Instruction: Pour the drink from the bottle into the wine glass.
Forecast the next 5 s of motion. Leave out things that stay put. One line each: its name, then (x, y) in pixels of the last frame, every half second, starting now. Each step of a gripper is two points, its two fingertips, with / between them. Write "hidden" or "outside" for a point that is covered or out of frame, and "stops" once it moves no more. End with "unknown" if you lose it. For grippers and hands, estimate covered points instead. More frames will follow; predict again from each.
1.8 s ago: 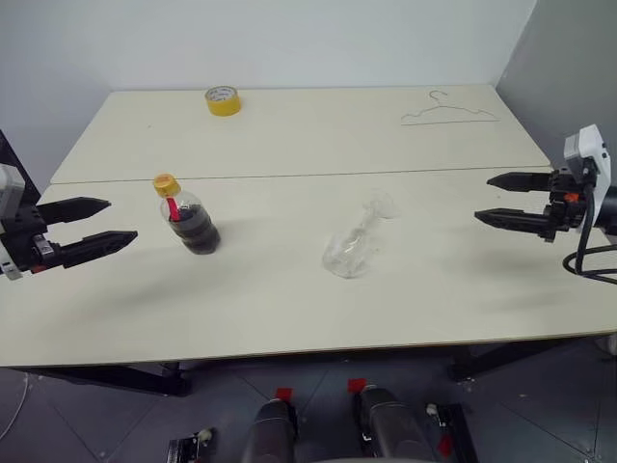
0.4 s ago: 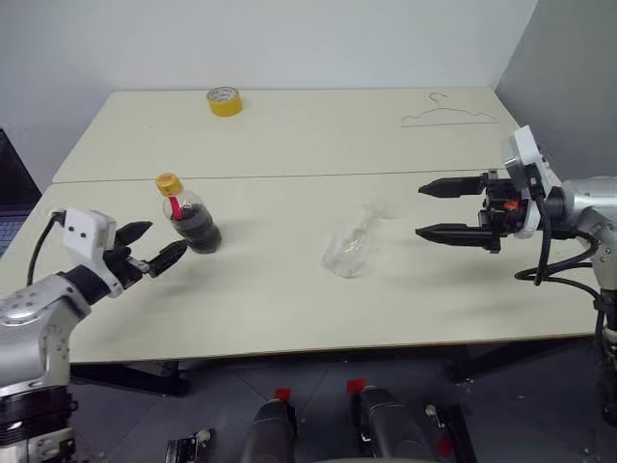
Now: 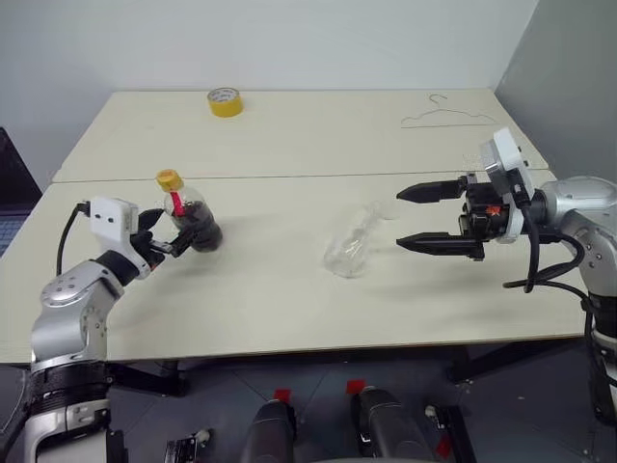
plastic bottle of dark drink: (192, 217) (192, 212) (210, 217) (247, 221) (289, 222) (296, 220) (301, 222) (304, 227) stops
yellow bottle cap: (170, 180) (173, 180) (192, 185) (235, 188) (284, 188) (294, 186) (299, 188) (300, 194) (302, 196) stops
left gripper: (164, 209)/(200, 228) (188, 205)/(223, 219) (204, 210)/(238, 223) (239, 214)/(271, 226) (279, 216)/(310, 229) (286, 215)/(317, 227) (291, 216)/(322, 229) (295, 222)/(326, 235) stops
right gripper: (395, 197)/(395, 241) (385, 198)/(385, 246) (352, 174)/(340, 220) (323, 164)/(299, 200) (307, 170)/(273, 193) (299, 172)/(275, 185) (295, 175)/(282, 186) (293, 181)/(288, 196) (297, 179)/(290, 199) (306, 176)/(287, 196) (314, 173)/(284, 194)

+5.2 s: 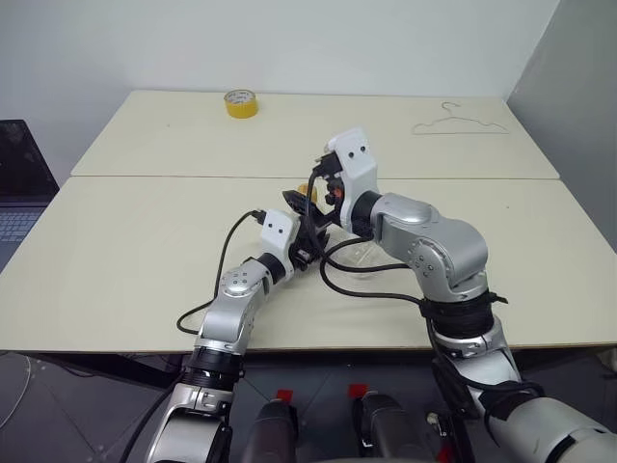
right gripper: (317, 172)/(282, 193) (308, 174)/(294, 179) (309, 169)/(299, 173) (317, 173)/(281, 196) (308, 179)/(286, 191) (295, 185)/(286, 198) (290, 192)/(291, 213) (296, 171)/(292, 203) (318, 140)/(289, 164) (311, 165)/(273, 187) (311, 172)/(278, 187)

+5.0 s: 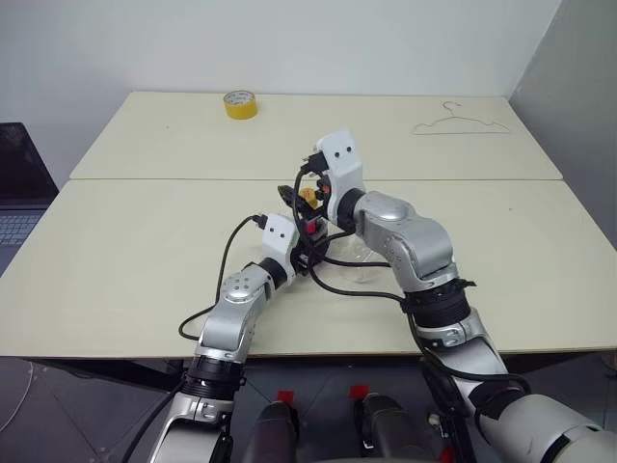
right gripper: (311, 172)/(278, 187) (314, 172)/(280, 187) (333, 174)/(295, 192) (327, 170)/(291, 189) (319, 166)/(280, 184) (310, 164)/(270, 182) (315, 167)/(275, 182) (319, 170)/(280, 181) (332, 170)/(295, 178) (319, 163)/(283, 176) (310, 172)/(273, 185)

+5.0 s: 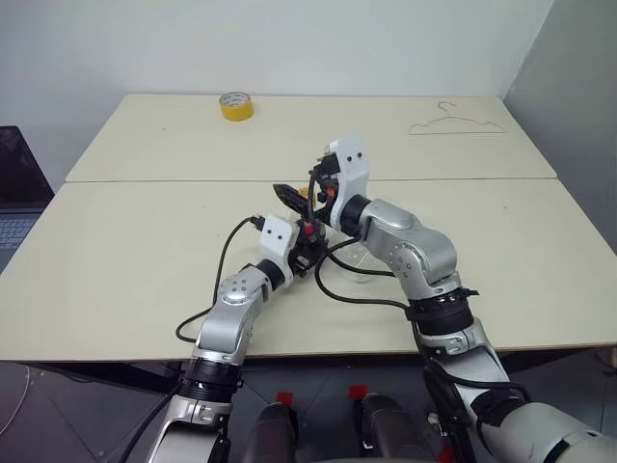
plastic bottle of dark drink: (308, 233) (308, 233) (308, 233) (308, 233) (308, 233) (308, 233) (276, 225) (198, 207) (170, 213) (170, 211) (175, 208)
yellow bottle cap: (306, 198) (306, 197) (307, 197) (309, 197) (308, 195) (308, 198) hidden (347, 186) (351, 186) stops
clear wine glass: (365, 242) (365, 242) (365, 242) (365, 242) (365, 242) (365, 242) (361, 243) (350, 246) (353, 246) stops
left gripper: (298, 226)/(329, 239) (298, 226)/(329, 239) (298, 226)/(329, 239) (298, 226)/(329, 239) (299, 226)/(330, 239) (298, 225)/(329, 238) (267, 220)/(299, 231) (189, 207)/(224, 214) (161, 227)/(203, 231) (144, 243)/(188, 245) (174, 264)/(209, 278)
right gripper: (310, 172)/(273, 185) (311, 171)/(274, 184) (311, 171)/(276, 183) (311, 168)/(274, 182) (317, 168)/(279, 181) (326, 170)/(291, 184) (343, 166)/(312, 184) (380, 176)/(357, 204) (380, 180)/(358, 210) (385, 190)/(372, 230) (376, 203)/(382, 243)

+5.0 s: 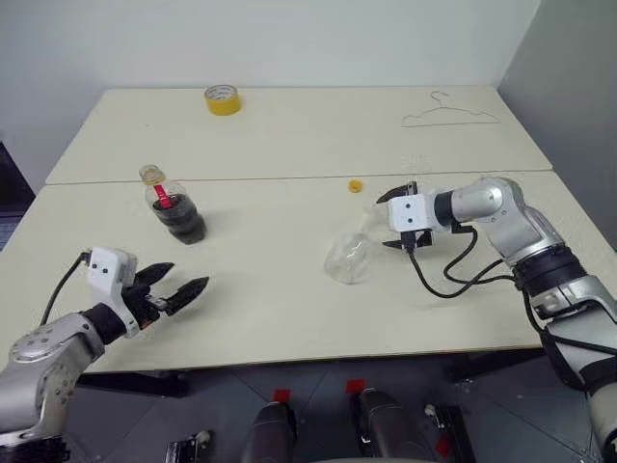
plastic bottle of dark drink: (175, 208) (178, 206) (178, 206) (179, 206) (180, 206) (180, 206) (180, 206) (180, 206) (183, 206) (184, 206) (187, 203)
clear wine glass: (357, 245) (358, 244) (349, 246) (337, 224) (326, 202) (323, 203) (324, 209) (325, 215) (327, 217) stops
left gripper: (174, 264)/(209, 278) (288, 267)/(308, 302) (290, 267)/(311, 300) (281, 268)/(303, 299) (272, 268)/(295, 298) (265, 267)/(289, 295) (255, 263)/(281, 290) (246, 260)/(272, 286) (156, 243)/(193, 258) (115, 215)/(161, 220) (154, 207)/(198, 212)
right gripper: (376, 203)/(382, 243) (361, 205)/(372, 241) (356, 221)/(364, 234) (343, 218)/(343, 226) (331, 216)/(321, 218) (333, 218)/(317, 223) (338, 218)/(317, 231) (344, 219)/(317, 240) (396, 250)/(385, 284) (353, 141)/(348, 200) (304, 150)/(292, 206)

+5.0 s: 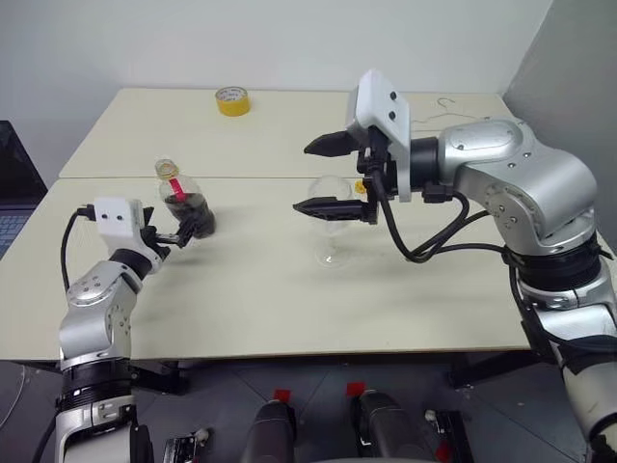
plastic bottle of dark drink: (187, 203) (190, 200) (192, 198) (194, 198) (196, 199) (187, 159) (243, 116) (274, 145) (288, 158) (291, 159) (286, 152)
left gripper: (154, 207)/(198, 212) (165, 202)/(207, 207) (175, 196)/(216, 202) (180, 195)/(218, 201) (182, 194)/(215, 200) (175, 158)/(209, 164) (231, 104)/(266, 127) (265, 124)/(283, 155) (289, 134)/(292, 169) (299, 134)/(294, 171) (294, 126)/(289, 165)
right gripper: (304, 150)/(292, 206) (300, 154)/(289, 210) (297, 158)/(287, 213) (298, 159)/(287, 213) (302, 156)/(289, 208) (354, 131)/(333, 176) (421, 171)/(400, 209) (418, 182)/(398, 221) (417, 184)/(397, 223) stops

